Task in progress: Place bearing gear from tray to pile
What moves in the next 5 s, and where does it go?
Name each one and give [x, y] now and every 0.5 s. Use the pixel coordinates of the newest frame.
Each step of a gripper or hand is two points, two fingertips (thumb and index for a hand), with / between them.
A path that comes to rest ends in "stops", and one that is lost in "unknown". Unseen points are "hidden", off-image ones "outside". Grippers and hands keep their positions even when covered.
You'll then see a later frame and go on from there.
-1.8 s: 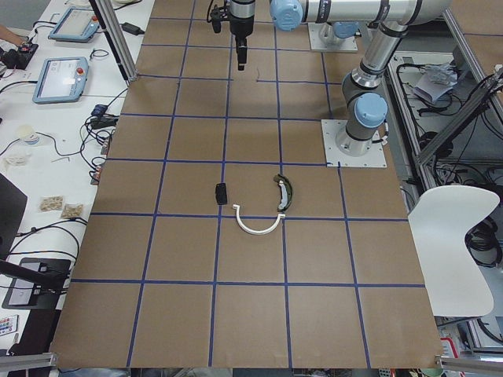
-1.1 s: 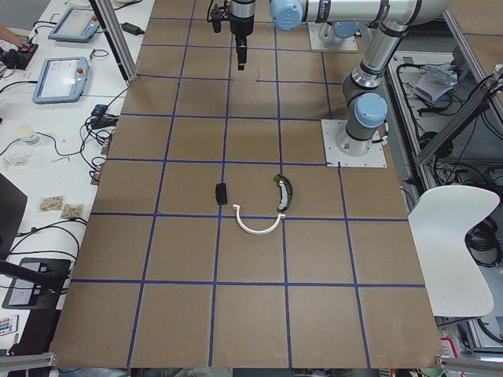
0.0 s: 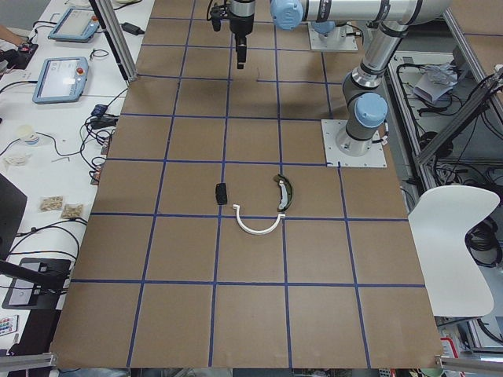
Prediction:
robot's right gripper: outside outside outside outside outside outside outside outside outside [243, 33]/[242, 32] [241, 72]/[240, 71]

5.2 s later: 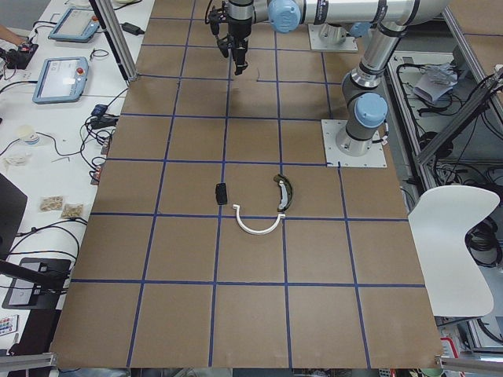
robot's left gripper: [240, 72]/[238, 56] [239, 75]/[237, 59] [236, 70]/[236, 55] [235, 68]/[238, 54] [233, 78]/[236, 65] [239, 87]/[243, 74] [241, 90]/[245, 77] [241, 90]/[244, 80] [240, 91]/[244, 82] [241, 90]/[243, 85] [236, 90]/[237, 87]
robot's right gripper: [240, 75]/[239, 72] [237, 53]/[233, 47] [243, 6]/outside outside outside outside outside outside outside outside outside

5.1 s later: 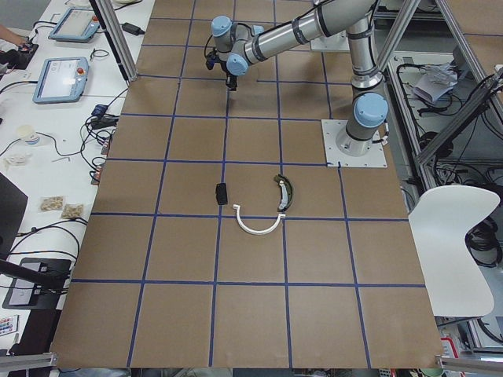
small black bearing gear: [233, 89] [225, 104] [232, 132] [240, 160] [247, 184] [249, 192] [250, 199] [252, 204] [254, 201] stops
small black bearing gear: hidden hidden hidden hidden [238, 69] [238, 75] [238, 81] [238, 86] hidden hidden [238, 86]
robot's left gripper: [235, 91]/[236, 88] [228, 105]/[228, 103] [232, 129]/[232, 126] [246, 164]/[246, 161] [253, 188]/[252, 185] [254, 200]/[254, 197] [256, 199]/[256, 196] [256, 202]/[254, 189] [229, 168]/[230, 148] [213, 113]/[219, 97] [223, 87]/[232, 75]
robot's right gripper: outside outside [240, 12]/[240, 8] [238, 63]/[238, 60] [237, 68]/[236, 63] [235, 32]/[232, 22] outside outside stops

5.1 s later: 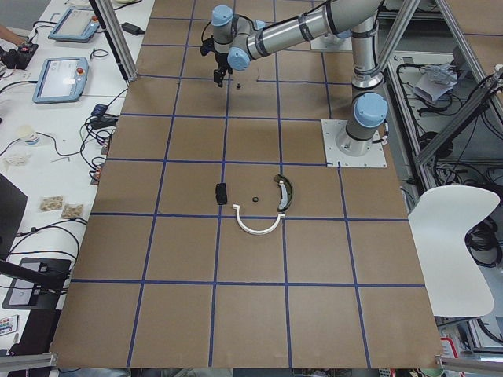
small black bearing gear: [238, 86] [238, 86] [238, 86] [238, 86] [237, 89] [229, 110] [221, 132] [219, 157] [245, 199] [250, 199] [253, 198]
human hand: [22, 45]/[28, 42] [22, 45]/[28, 42] [22, 45]/[28, 42] [22, 45]/[28, 42] [23, 43]/[28, 41] [28, 32]/[32, 33] [34, 21]/[37, 24] [38, 12]/[40, 17] [36, 10]/[39, 16] [38, 12]/[40, 16] [36, 15]/[39, 19]
robot's left gripper: [225, 86]/[234, 74] [231, 89]/[240, 78] [234, 92]/[242, 81] [236, 92]/[243, 82] [237, 89]/[240, 85] [235, 86]/[237, 83] [218, 103]/[220, 99] [223, 160]/[224, 155] [249, 194]/[248, 188] [256, 192]/[255, 186] [255, 193]/[254, 187]

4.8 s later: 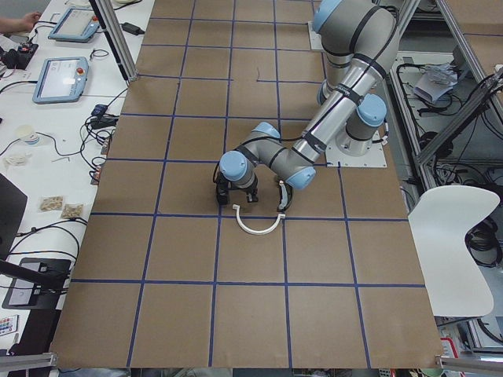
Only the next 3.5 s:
human hand: [39, 13]/[41, 16] [33, 19]/[36, 23] [30, 23]/[33, 27] stops
robot's left gripper: [255, 192]/[255, 187] [254, 193]/[254, 188] [254, 198]/[253, 182] [239, 181]/[237, 159] [224, 131]/[224, 111] [230, 86]/[229, 69] [237, 70]/[236, 54] [237, 71]/[237, 55]

